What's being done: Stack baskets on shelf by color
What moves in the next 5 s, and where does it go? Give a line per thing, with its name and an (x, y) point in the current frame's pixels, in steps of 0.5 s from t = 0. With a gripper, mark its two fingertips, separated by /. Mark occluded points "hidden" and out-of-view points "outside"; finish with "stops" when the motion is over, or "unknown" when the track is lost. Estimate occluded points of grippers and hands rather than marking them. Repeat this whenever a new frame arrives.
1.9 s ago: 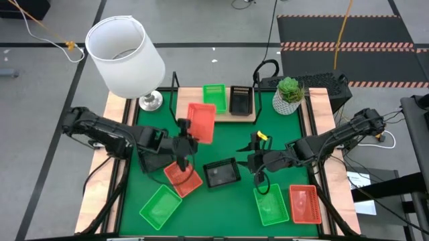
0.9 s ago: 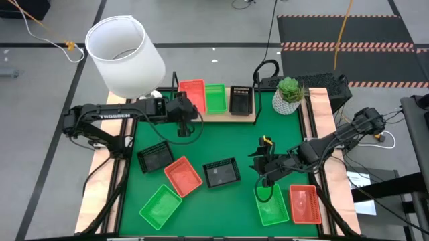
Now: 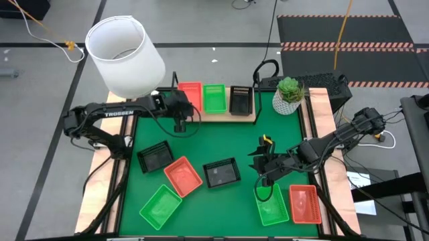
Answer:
robot's left gripper: (190, 112)/(190, 113) (189, 111)/(190, 111) (190, 113)/(190, 113) (189, 112)/(189, 112) (188, 109)/(189, 112) (189, 108)/(189, 113) (191, 107)/(191, 113) (208, 105)/(208, 111) (213, 110)/(213, 116) (212, 111)/(212, 116) (211, 111)/(211, 113)

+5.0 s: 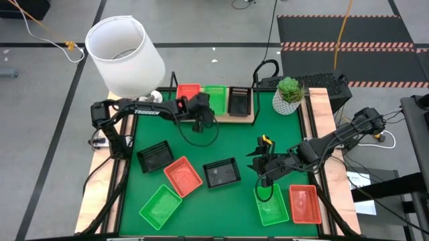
robot's left gripper: (211, 111)/(211, 113) (210, 110)/(210, 112) (210, 110)/(210, 111) (210, 110)/(210, 111) (210, 108)/(211, 112) (205, 102)/(207, 109) (194, 111)/(195, 115) (193, 114)/(194, 119) (193, 114)/(194, 118) (193, 115)/(193, 119) (195, 129)/(195, 133)
robot's right gripper: (247, 165)/(246, 156) (247, 165)/(246, 156) (247, 165)/(246, 156) (247, 165)/(246, 156) (247, 165)/(246, 156) (243, 151)/(245, 142) (233, 124)/(234, 117) (236, 121)/(236, 116) (239, 119)/(239, 114) (236, 132)/(236, 128) (246, 160)/(245, 155)

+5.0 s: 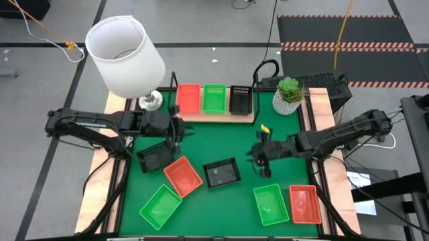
black basket: (222, 173) (222, 173) (222, 173) (222, 173) (222, 173) (221, 169) (223, 161) (227, 151) (228, 147) stops
robot's left gripper: (195, 129)/(195, 133) (210, 155)/(208, 164) (211, 172)/(207, 182) (213, 176)/(208, 186) (211, 178)/(205, 187) (211, 178)/(208, 182) (215, 174)/(215, 175) (224, 162)/(223, 164) (218, 159)/(217, 166) (208, 152)/(208, 156) (209, 152)/(209, 156)
robot's right gripper: (246, 160)/(245, 155) (248, 164)/(248, 159) (248, 164)/(247, 159) (249, 168)/(248, 163) (251, 170)/(249, 165) (250, 170)/(249, 165) (250, 170)/(249, 165) (242, 162)/(242, 157) (230, 162)/(230, 157) (221, 164)/(222, 157) (224, 159)/(224, 158)

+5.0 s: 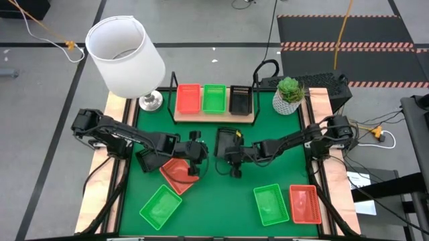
black basket: (227, 143) (231, 135) (235, 126) (238, 116) (240, 102) (241, 92) (241, 93) (241, 94) (241, 96) stops
robot's left gripper: (209, 152)/(209, 156) (210, 156)/(209, 160) (213, 160)/(212, 164) (216, 159)/(215, 164) stops
robot's right gripper: (224, 159)/(224, 158) (228, 166)/(228, 165) (238, 156)/(238, 155) (240, 119)/(240, 118) (239, 104)/(239, 104) (239, 103)/(239, 102) (240, 104)/(240, 103) (240, 106)/(240, 106) (240, 106)/(240, 105) (240, 108)/(240, 104) (237, 108)/(238, 101)

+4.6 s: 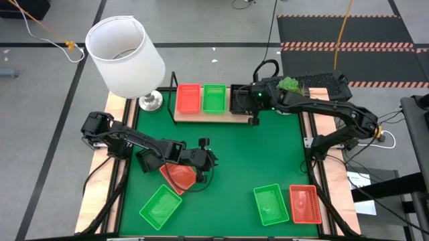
robot's left gripper: (218, 160)/(218, 164) (218, 162)/(217, 166) (211, 164)/(211, 168) (191, 167)/(191, 172) (185, 173)/(185, 177) (182, 176)/(184, 183) (168, 172)/(170, 179) (171, 212)/(170, 218) (154, 227)/(152, 233) (151, 224)/(148, 229) (155, 213)/(154, 219)
robot's right gripper: (240, 108)/(240, 103) (238, 112)/(239, 104) (243, 137)/(243, 129) (246, 154)/(246, 145) (245, 154)/(245, 146) (244, 155)/(243, 147) stops

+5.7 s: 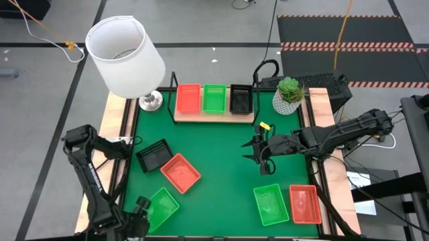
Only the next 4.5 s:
green basket: (159, 210) (159, 210) (160, 210) (161, 209) (167, 207) (185, 191) (206, 145) (208, 113) (214, 117) (216, 119)
robot's left gripper: (148, 221)/(144, 228) (144, 217)/(141, 222) (145, 220)/(141, 225) (147, 215)/(145, 219) (149, 223)/(149, 223) (171, 211)/(171, 211) (197, 157)/(196, 158) (204, 127)/(204, 127) (209, 133)/(209, 134) (213, 135)/(213, 136)
robot's right gripper: (242, 155)/(241, 146) (243, 155)/(242, 147) (244, 155)/(242, 147) (243, 155)/(242, 147) (243, 155)/(242, 147) (238, 164)/(237, 155) (238, 152)/(239, 144) (221, 139)/(223, 132) (217, 136)/(218, 128) (219, 136)/(219, 133)

